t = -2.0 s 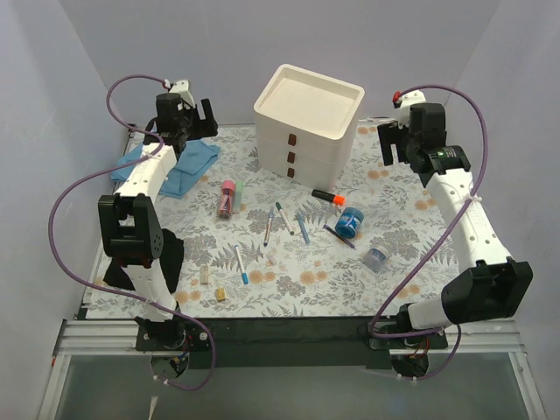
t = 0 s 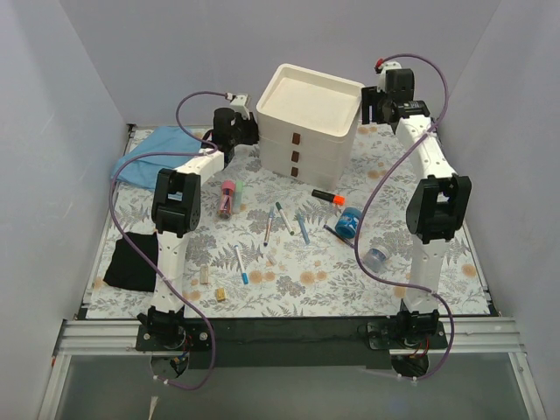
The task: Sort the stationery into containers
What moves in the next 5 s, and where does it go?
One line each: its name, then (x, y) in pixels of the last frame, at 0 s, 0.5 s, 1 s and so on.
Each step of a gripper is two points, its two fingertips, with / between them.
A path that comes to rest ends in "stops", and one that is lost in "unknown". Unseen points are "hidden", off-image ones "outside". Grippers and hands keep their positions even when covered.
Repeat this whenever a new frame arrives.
cream drawer unit: (308, 127) (318, 123) (326, 121) (327, 122) (327, 120) (325, 117) (325, 116) (325, 111) stops
robot's left gripper: (264, 132)/(265, 132) (273, 126)/(274, 127) (276, 139)/(280, 140) (275, 144)/(277, 144) (281, 139)/(283, 139) (278, 159)/(280, 159) (294, 147)/(295, 147) (295, 144)/(296, 144) (295, 140)/(297, 140) (267, 169)/(281, 168) (237, 185)/(254, 183)
robot's right gripper: (364, 117)/(388, 114) (372, 101)/(397, 99) (381, 127)/(407, 125) (360, 159)/(371, 157) (352, 148)/(362, 147) (345, 143)/(356, 142) (341, 142)/(353, 141) (320, 165)/(336, 164) (325, 146)/(343, 145) (318, 165)/(335, 164) (310, 174)/(324, 173)

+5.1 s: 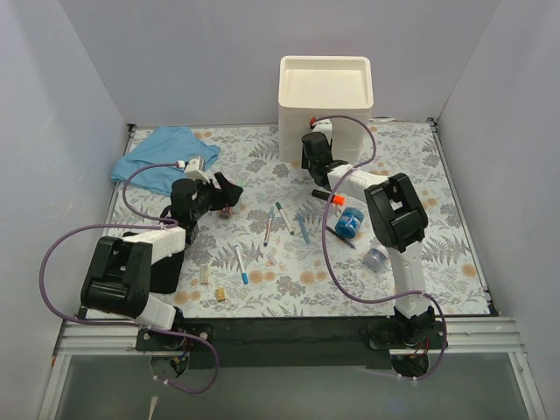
robot's left gripper: (226, 191)/(242, 188) (222, 189)/(238, 186) (224, 190)/(240, 186) (226, 188)/(241, 185) (226, 187)/(241, 183) (226, 186)/(242, 183) (227, 188)/(242, 184) (227, 189)/(242, 186) (227, 190)/(242, 187) (230, 194)/(241, 193) (271, 174)/(272, 174)
robot's right gripper: (309, 158)/(321, 158) (310, 157)/(322, 158) (312, 157)/(324, 158) (324, 154)/(336, 156) (323, 154)/(334, 157) (321, 154)/(331, 156) (319, 154)/(330, 156) (321, 152)/(324, 153) (324, 158)/(324, 158) (320, 174)/(320, 174) (320, 174)/(320, 174)

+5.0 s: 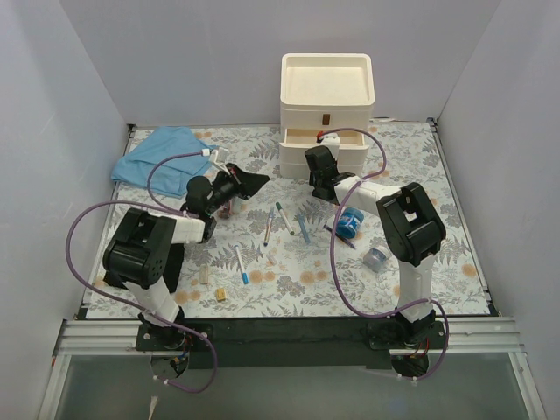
robot's left gripper: (268, 176)/(268, 176) (288, 162)/(288, 162) (302, 152)/(303, 152) (314, 139)/(314, 140) (316, 150)/(317, 151) (309, 175)/(309, 175) (314, 148)/(315, 148) (324, 144)/(325, 144) (327, 143)/(327, 144) (327, 139)/(328, 139) (324, 138)/(325, 138)
robot's right gripper: (320, 174)/(320, 174) (322, 174)/(322, 174) (321, 174)/(321, 174) (324, 169)/(324, 169) (326, 171)/(326, 171) (327, 177)/(327, 177) (328, 177)/(328, 177) (330, 177)/(330, 177) stops

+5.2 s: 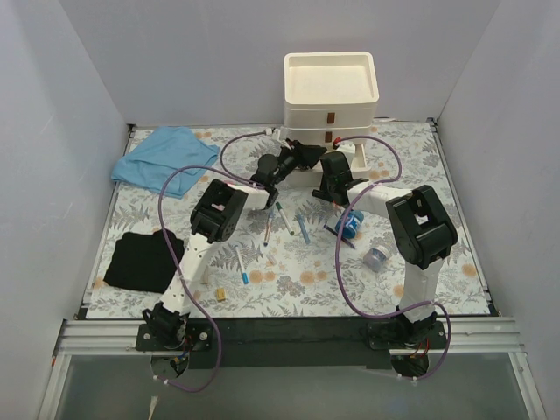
small clear jar: (375, 259) (375, 259) (375, 259) (375, 259) (375, 259) (375, 259) (376, 258) (378, 249) (381, 240) stops
robot's left gripper: (319, 147)/(325, 149) (287, 126)/(296, 132) (244, 142)/(263, 149) (244, 169)/(263, 178) (241, 159)/(262, 167) (242, 157)/(263, 165) (243, 155)/(264, 163) (245, 152)/(266, 159) (253, 150)/(273, 159) (261, 151)/(282, 161) (257, 152)/(278, 161)
robot's right gripper: (330, 181)/(330, 181) (324, 182)/(333, 183) (329, 180)/(355, 171) (366, 199)/(388, 184) (371, 253)/(383, 230) (368, 263)/(379, 239) (371, 263)/(379, 247) (369, 248)/(376, 238) (379, 234)/(389, 230) (394, 219)/(409, 205) (386, 244)/(394, 218)

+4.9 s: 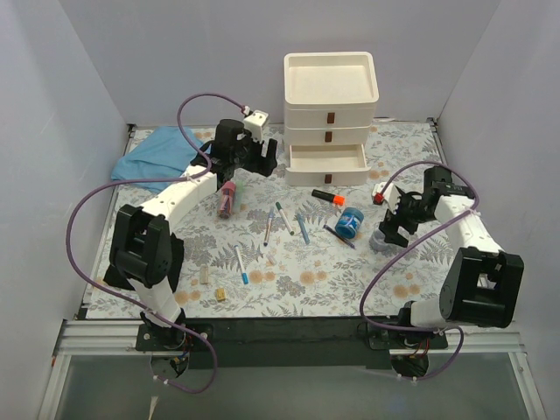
small clear jar: (380, 241) (379, 241) (379, 241) (379, 218) (372, 164) (347, 150) (347, 160) stops
robot's left gripper: (256, 155)/(277, 164) (251, 156)/(272, 164) (250, 155)/(272, 163) (246, 153)/(268, 160) (234, 147)/(256, 152) (232, 146)/(254, 151) (233, 142)/(255, 147) (233, 149)/(254, 157) (208, 197)/(229, 210) (187, 239)/(205, 243) (189, 249)/(208, 243)
robot's right gripper: (384, 240)/(391, 215) (382, 245)/(386, 219) (382, 246)/(386, 222) (384, 224)/(389, 206) (365, 165)/(373, 148) (346, 155)/(354, 140) (347, 165)/(355, 150) (348, 163)/(361, 145) (349, 199)/(362, 182) stops

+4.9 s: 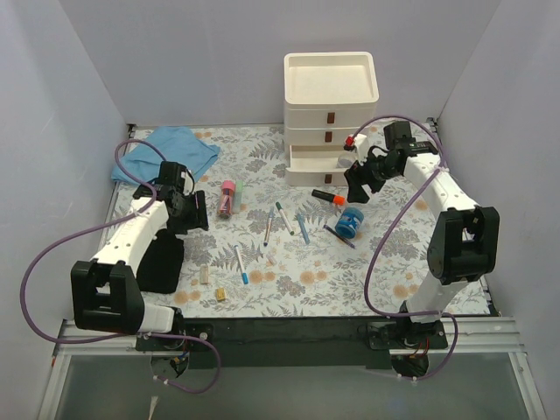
beige eraser: (204, 275) (204, 275) (201, 276) (216, 208) (261, 138) (280, 147) (297, 161) (302, 164) (306, 167) stops
robot's left gripper: (188, 233)/(207, 229) (189, 271)/(207, 264) (199, 274)/(206, 273) (217, 203)/(222, 202) (265, 126)/(269, 128) (298, 138)/(302, 141) (301, 151)/(305, 154) (288, 146)/(304, 158) (253, 147)/(270, 169) (217, 249)/(215, 272) (225, 260)/(225, 286)
robot's right gripper: (348, 200)/(360, 183) (344, 200)/(357, 184) (342, 200)/(354, 185) (343, 198)/(356, 183) (354, 175)/(372, 164) (354, 176)/(372, 166) (356, 170)/(374, 160) (356, 171)/(373, 161) (355, 178)/(370, 167) (345, 210)/(353, 191) (350, 217)/(358, 196)

